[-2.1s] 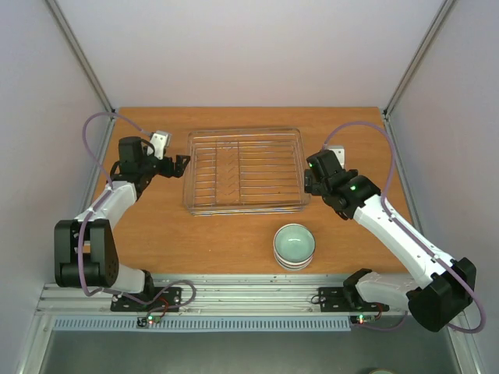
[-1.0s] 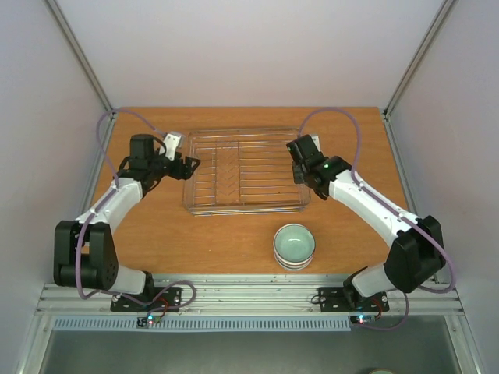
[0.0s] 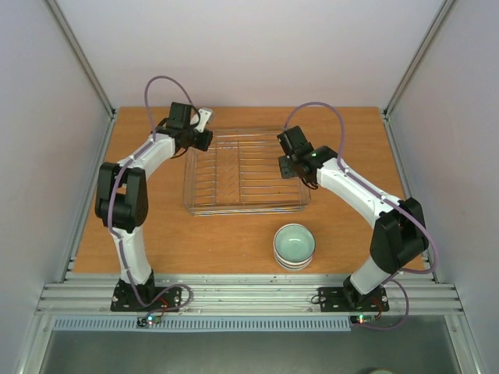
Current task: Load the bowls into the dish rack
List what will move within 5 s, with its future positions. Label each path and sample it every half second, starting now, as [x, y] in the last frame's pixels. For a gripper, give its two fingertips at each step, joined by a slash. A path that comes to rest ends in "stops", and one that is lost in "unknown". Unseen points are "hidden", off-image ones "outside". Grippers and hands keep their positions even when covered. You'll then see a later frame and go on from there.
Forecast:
wire dish rack: [246, 171] [243, 167] [238, 161] [238, 159] [238, 160] [241, 174] [241, 174] [242, 173] [248, 162] stops
robot's left gripper: [209, 134]/[209, 134] [213, 127]/[213, 127] [215, 113]/[215, 113] [215, 104]/[215, 104] [197, 130]/[197, 130] [169, 165]/[169, 165] [172, 198]/[172, 198] [179, 193]/[179, 193] [183, 167]/[183, 167] [186, 144]/[186, 144] [186, 136]/[186, 136]
robot's right gripper: [283, 158]/[286, 156] [279, 159]/[282, 157] [274, 167]/[276, 166] [256, 176]/[258, 175] [239, 188]/[240, 186] [217, 203]/[218, 201] [249, 164]/[250, 162] [286, 142]/[289, 141] [304, 138]/[307, 137] [306, 142]/[308, 141] [299, 153]/[300, 152]

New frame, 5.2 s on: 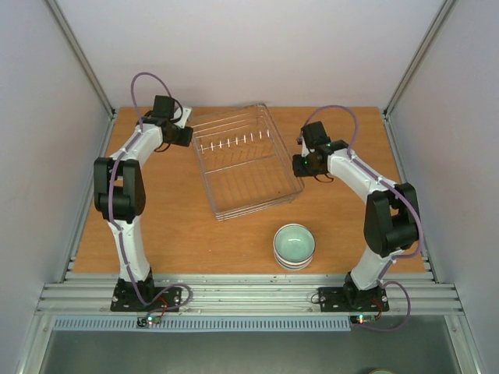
pale green bowl: [294, 243] [294, 243] [294, 243] [294, 243] [294, 243] [294, 243] [294, 242] [290, 227] [260, 194] [240, 177] [234, 178]
robot's left gripper: [185, 134]/[185, 134] [186, 131]/[186, 131] [178, 120]/[179, 120] [180, 138]/[194, 143] [185, 145]/[199, 150] [186, 149]/[200, 153] [185, 149]/[200, 153] [190, 151]/[205, 156] [210, 154]/[224, 161] [220, 165]/[231, 170] [222, 166]/[222, 166]
robot's right gripper: [292, 162]/[293, 161] [282, 171]/[284, 170] [289, 162]/[297, 158] [299, 192]/[312, 186] [293, 227]/[302, 222] [297, 233]/[304, 230] [300, 235]/[301, 234] [300, 219]/[300, 219] [265, 179]/[265, 179] [243, 160]/[243, 159] [237, 160]/[238, 160]

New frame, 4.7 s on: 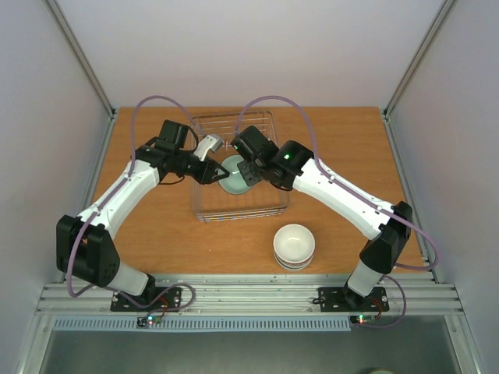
pale green bowl: [237, 175] [232, 180] [229, 177] [227, 174] [225, 176] [226, 175] [226, 175] [238, 147] [225, 144] [215, 143] [210, 144]
robot's left gripper: [223, 167]/[228, 169] [222, 169]/[222, 169] [218, 167]/[218, 167] [222, 168]/[222, 168] [221, 169]/[221, 170] [220, 166]/[220, 166] [217, 164]/[222, 166] [194, 150]/[211, 153] [187, 151]/[205, 154] [181, 150]/[201, 152] [172, 149]/[193, 149]
robot's right gripper: [242, 160]/[242, 160] [231, 166]/[246, 151] [235, 171]/[253, 151] [225, 182]/[236, 161] [223, 182]/[235, 161] [223, 177]/[232, 164] [222, 177]/[232, 164] [224, 149]/[239, 136] [211, 145]/[225, 132] [203, 145]/[216, 131] [198, 144]/[211, 128]

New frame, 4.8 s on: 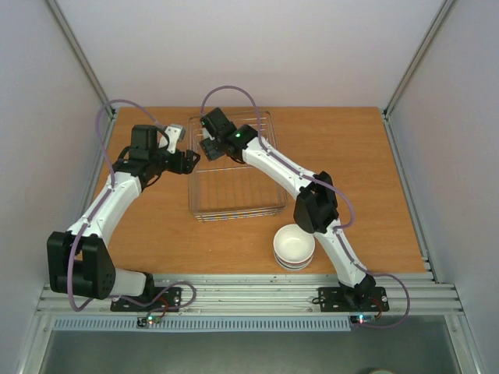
robot's left gripper: [175, 149]/[195, 150] [171, 148]/[192, 149] [166, 148]/[187, 147] [159, 147]/[181, 146] stops
robot's right gripper: [200, 144]/[213, 130] [198, 146]/[210, 130] [195, 144]/[207, 128] [195, 142]/[208, 124] [189, 141]/[201, 124] [191, 149]/[202, 133] [192, 150]/[204, 133] [195, 146]/[207, 130] [192, 139]/[204, 123] [193, 145]/[204, 129] [192, 146]/[203, 130]

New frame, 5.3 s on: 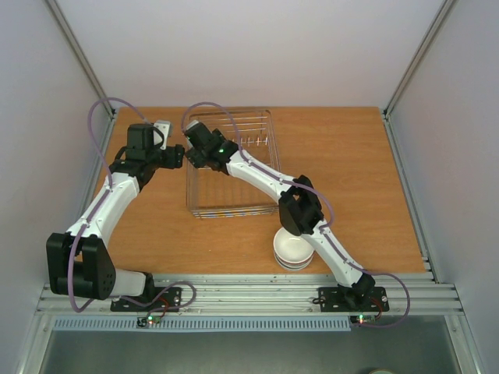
orange bowl with white inside: [294, 244] [294, 244] [294, 244] [294, 244] [294, 244] [294, 244] [294, 244] [294, 244] [291, 239] [289, 230] [286, 218]
robot's left gripper: [155, 145]/[178, 143] [155, 145]/[178, 143] [167, 145]/[188, 145] [194, 154]/[211, 157] [203, 162]/[220, 166] [204, 163]/[221, 167] [204, 165]/[221, 168] [204, 165]/[221, 168] [204, 165]/[221, 168] [204, 165]/[221, 168] [209, 163]/[226, 168]
robot's right gripper: [189, 150]/[203, 128] [191, 155]/[206, 131] [216, 139]/[237, 115] [274, 180]/[294, 166] [294, 216]/[305, 210] [292, 223]/[301, 218] [292, 228]/[301, 222] [294, 229]/[299, 226] [296, 228]/[297, 227] [301, 227]/[302, 226] [295, 205]/[296, 205]

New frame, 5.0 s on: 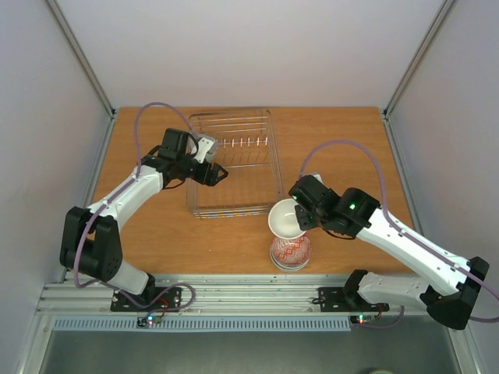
orange bowl with white inside: [288, 219] [263, 203] [250, 190] [241, 178] [235, 177] [235, 182] [232, 182] stops
robot's left gripper: [209, 163]/[226, 168] [213, 162]/[229, 167] [219, 168]/[235, 175] [222, 170]/[234, 176] [223, 169]/[223, 169] stops
robot's right gripper: [296, 206]/[297, 205] [270, 189]/[270, 188] [255, 173]/[256, 172] [247, 160]/[248, 160] [240, 164]/[240, 163] [236, 164]/[245, 154] [235, 170]/[250, 153] [239, 178]/[252, 159] [236, 183]/[243, 163] [236, 186]/[242, 166] [231, 190]/[238, 171]

